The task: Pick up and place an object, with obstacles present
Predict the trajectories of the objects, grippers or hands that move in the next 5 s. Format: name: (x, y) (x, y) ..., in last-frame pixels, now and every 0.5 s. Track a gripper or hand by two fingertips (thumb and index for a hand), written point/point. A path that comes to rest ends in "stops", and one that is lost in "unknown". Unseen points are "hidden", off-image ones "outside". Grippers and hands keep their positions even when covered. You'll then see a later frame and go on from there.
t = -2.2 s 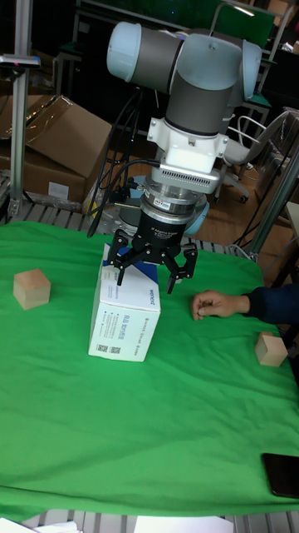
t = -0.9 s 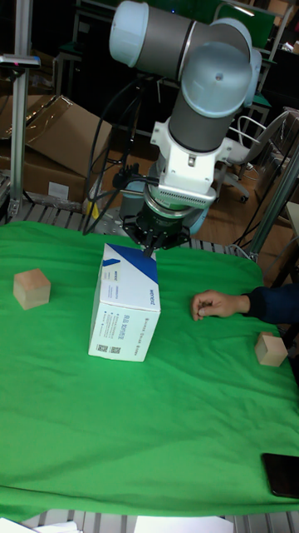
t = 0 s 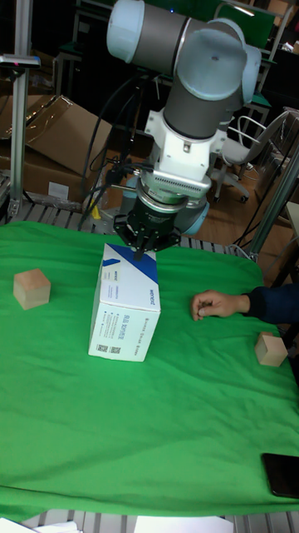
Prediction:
black two-finger gripper: (135, 260)/(140, 261) (127, 264)/(131, 265) (125, 269)/(129, 270) (121, 271)/(125, 272) (116, 272)/(120, 273) (103, 266)/(107, 267) (86, 259)/(90, 259) (72, 261)/(76, 261) (58, 263)/(62, 263) (48, 265)/(53, 264) (43, 267)/(51, 265)

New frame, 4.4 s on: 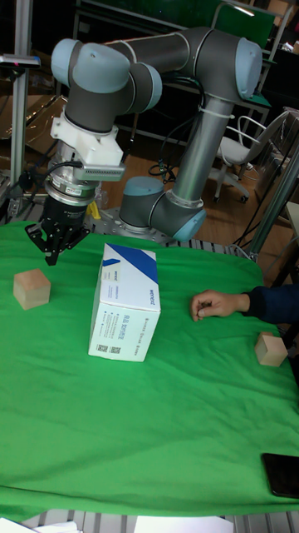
black two-finger gripper: (50, 265)/(54, 264) (44, 266)/(51, 265) (39, 268)/(49, 266) (31, 271)/(50, 266) (25, 276)/(50, 268) (21, 282)/(49, 272) (17, 287)/(49, 274) (15, 289)/(48, 276) (16, 290)/(48, 277) (18, 290)/(48, 279) (21, 288)/(51, 278)
human hand: (199, 314)/(196, 320) (199, 314)/(196, 320) (199, 314)/(196, 320) (199, 314)/(196, 320) (199, 314)/(196, 320) (199, 314)/(196, 320) (199, 314)/(196, 320) (200, 314)/(196, 320) (200, 314)/(196, 321) (200, 315)/(196, 321) (215, 321)/(207, 328)

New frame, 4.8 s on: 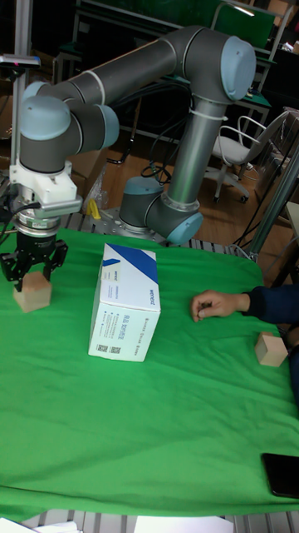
large wooden cube: (33, 292) (39, 286) (46, 281) (52, 282) (57, 285) (73, 260) (90, 234) (113, 238) (115, 239) (112, 240) (108, 240)
medium wooden cube: (271, 350) (271, 350) (271, 350) (240, 339) (200, 326) (159, 284) (117, 242) (128, 243) (158, 272) (194, 308) (229, 344)
black two-finger gripper: (19, 291)/(48, 280) (25, 284)/(55, 275) (31, 278)/(63, 270) (37, 278)/(69, 271) (42, 281)/(74, 273) (59, 254)/(92, 247) (76, 227)/(109, 220) (99, 232)/(133, 225) (101, 234)/(135, 228) (98, 235)/(131, 230) (96, 236)/(128, 231)
human hand: (200, 315)/(196, 321) (238, 331)/(224, 338) (277, 347)/(252, 356) (252, 341)/(232, 339) (210, 330)/(199, 313) (165, 294)/(159, 273) (120, 258)/(119, 233) (135, 264)/(120, 242) (156, 277)/(143, 261) (180, 293)/(171, 282) (203, 309)/(199, 303)

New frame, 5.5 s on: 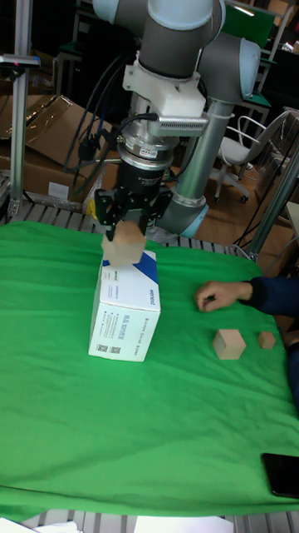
large wooden cube: (124, 244) (183, 244) (195, 256) (195, 272) (195, 288) (202, 304) (209, 320) (212, 334) (204, 339) (199, 342) (198, 343)
medium wooden cube: (229, 344) (265, 351) (272, 352) stops
black two-finger gripper: (110, 240)/(142, 234) (168, 240)/(202, 236) (181, 252)/(214, 249) (182, 268)/(215, 264) (184, 283)/(215, 280) (190, 300)/(221, 296) (197, 316)/(227, 313) (200, 331)/(230, 326) (193, 337)/(222, 329) (189, 340)/(216, 331) (188, 342)/(214, 332)
human hand: (206, 310)/(201, 310) (274, 338)/(258, 339) (265, 337)/(251, 336) (236, 328)/(227, 325) (208, 318)/(204, 314) (208, 318)/(203, 314) (207, 317)/(203, 313) stops

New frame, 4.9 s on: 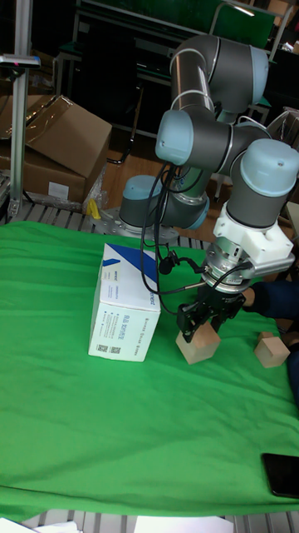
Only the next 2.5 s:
large wooden cube: (198, 343) (196, 343) (194, 343) stops
black two-finger gripper: (188, 342)/(214, 332) (190, 334)/(213, 324) (194, 323)/(211, 316) (197, 313)/(209, 307) (183, 291)/(192, 287) (166, 264)/(171, 263)

